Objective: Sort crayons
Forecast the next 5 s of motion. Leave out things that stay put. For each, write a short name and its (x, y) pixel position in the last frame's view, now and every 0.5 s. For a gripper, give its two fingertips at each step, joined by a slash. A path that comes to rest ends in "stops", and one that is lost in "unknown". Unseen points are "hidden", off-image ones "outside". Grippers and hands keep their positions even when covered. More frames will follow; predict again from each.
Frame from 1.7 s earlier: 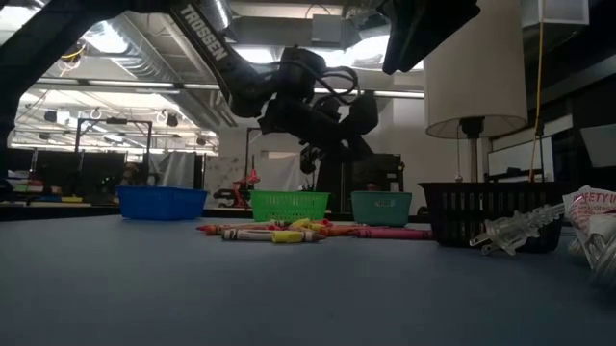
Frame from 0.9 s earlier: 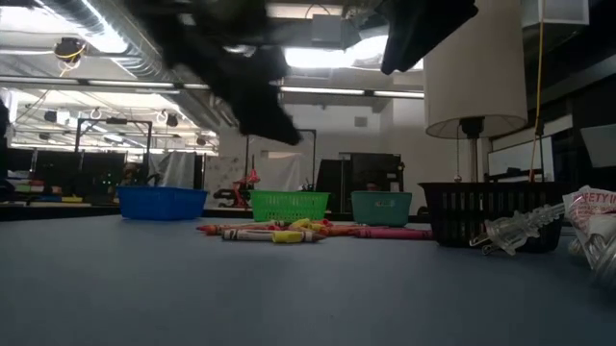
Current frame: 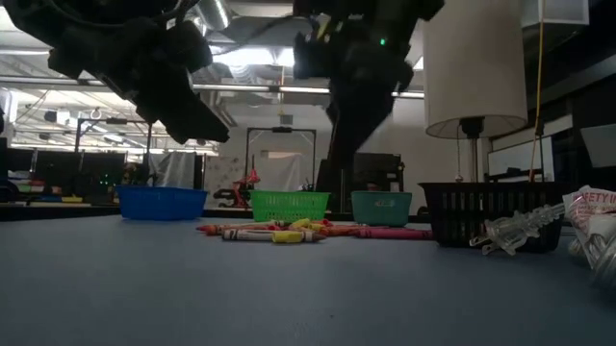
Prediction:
magenta crayon: (371, 230) (371, 230) (371, 230) (371, 230) (367, 225) (359, 214) (348, 179) (381, 132) (457, 159) hidden hidden
robot's left gripper: (228, 138)/(224, 132) (228, 138)/(224, 132) (227, 140)/(224, 134) (227, 139)/(224, 133) (227, 139)/(224, 133) (228, 139)/(224, 133) (229, 138)/(226, 132) (229, 139)/(227, 134) (230, 140)/(228, 135) (235, 141)/(235, 138) (246, 133)/(248, 130)
robot's right gripper: (331, 169)/(329, 171) (363, 200)/(359, 196) (381, 225)/(373, 219) (380, 233)/(372, 227) (379, 239)/(375, 235) (377, 233)/(376, 233) (359, 182)/(358, 182) (398, 127)/(395, 128) (492, 156)/(488, 156) (503, 167)/(499, 167) (505, 169)/(488, 168)

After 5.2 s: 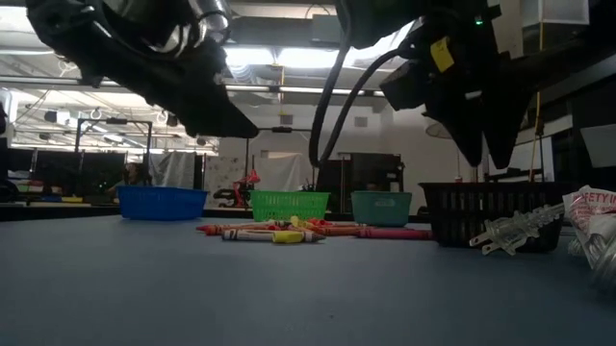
light gray crayon: (285, 223) (285, 223) (285, 223) (285, 223) (285, 223) (281, 202) (240, 175) (185, 161) (168, 172) hidden hidden
robot's left gripper: (255, 136)/(257, 133) (293, 173)/(296, 171) (286, 215)/(290, 215) (278, 227)/(280, 227) (278, 228)/(278, 228) (279, 205)/(280, 205) (247, 155)/(247, 155) (179, 159)/(179, 159) (164, 169)/(165, 169) (166, 167)/(170, 169) (167, 167)/(171, 169)
robot's right gripper: (502, 169)/(478, 166) (499, 152)/(475, 150) (458, 116)/(441, 117) (433, 113)/(418, 114) (400, 107)/(388, 107) (396, 105)/(385, 106) (393, 105)/(383, 106) (367, 100)/(361, 98) (329, 106)/(331, 104) (326, 153)/(330, 150) (333, 202)/(336, 198)

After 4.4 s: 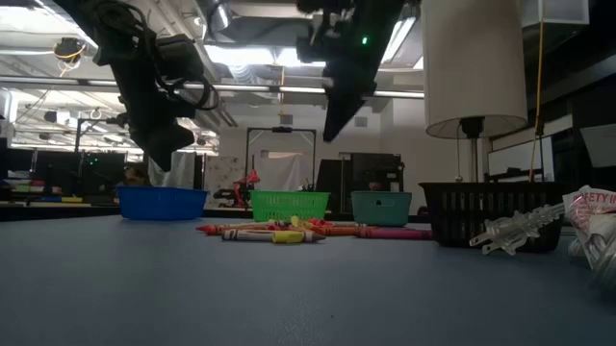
gray crayon: (341, 225) (341, 225) (341, 225) (341, 225) (341, 225) (341, 218) (345, 199) (350, 179) (356, 173) (362, 177) (362, 181)
robot's left gripper: (166, 167)/(169, 169) (167, 167)/(171, 169) (166, 167)/(171, 169) (166, 167)/(171, 169) (187, 164)/(192, 165) (208, 159)/(212, 159) (213, 157)/(216, 156) stops
robot's right gripper: (325, 141)/(329, 138) (331, 193)/(334, 190) (339, 226)/(339, 221) (340, 231)/(339, 226) (338, 229)/(338, 229) (346, 226)/(346, 226) (345, 199)/(346, 198) (354, 179)/(355, 178) (362, 173)/(363, 172) (365, 179)/(366, 178) (364, 182)/(366, 179)

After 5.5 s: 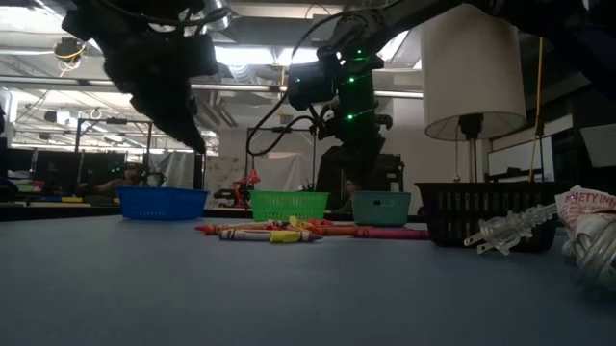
red-orange crayon: (232, 229) (232, 229) (232, 229) (232, 229) (234, 228) (241, 219) (257, 186) (282, 159) (283, 151) hidden hidden
robot's left gripper: (204, 154)/(202, 151) (201, 200)/(197, 199) (212, 207)/(210, 209) (212, 230)/(210, 233) (210, 233)/(210, 233) (215, 219)/(215, 219) (237, 187)/(237, 187) (272, 157)/(272, 157) (266, 160)/(266, 160) stops
robot's right gripper: (361, 184)/(367, 178) (347, 179)/(352, 172) (355, 173)/(356, 163) (359, 171)/(359, 161) (366, 170)/(365, 160) (376, 182)/(373, 173) (378, 184)/(373, 175) (366, 184)/(361, 176) (363, 184)/(356, 176) (361, 186)/(353, 178) (349, 194)/(343, 191)

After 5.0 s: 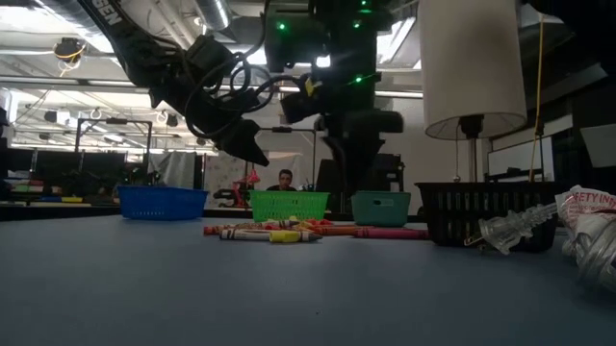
magenta crayon: (348, 229) (348, 229) (348, 229) (348, 229) (348, 229) (348, 229) (348, 229) (351, 220) (371, 200) (421, 244) (449, 246)
robot's right gripper: (349, 194)/(343, 191) (367, 215)/(360, 211) (362, 223)/(356, 217) (357, 225)/(351, 219) (352, 226)/(346, 220) (348, 232)/(342, 227) (347, 234)/(343, 231) (351, 230)/(350, 229) (373, 166)/(373, 166) (387, 130)/(387, 130) (385, 137)/(380, 141)

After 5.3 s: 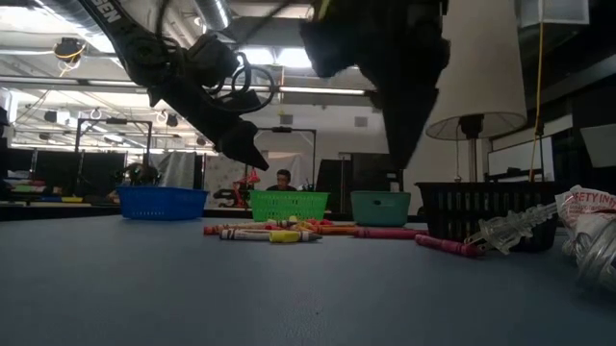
robot's right gripper: (396, 157)/(398, 165) (396, 187)/(411, 191) (437, 224)/(455, 220) (435, 239)/(453, 232) (455, 249)/(470, 239) (426, 261)/(441, 255) (429, 258)/(445, 252) (432, 226)/(445, 220) (448, 259)/(458, 250) (451, 264)/(458, 256) (453, 262)/(454, 260)

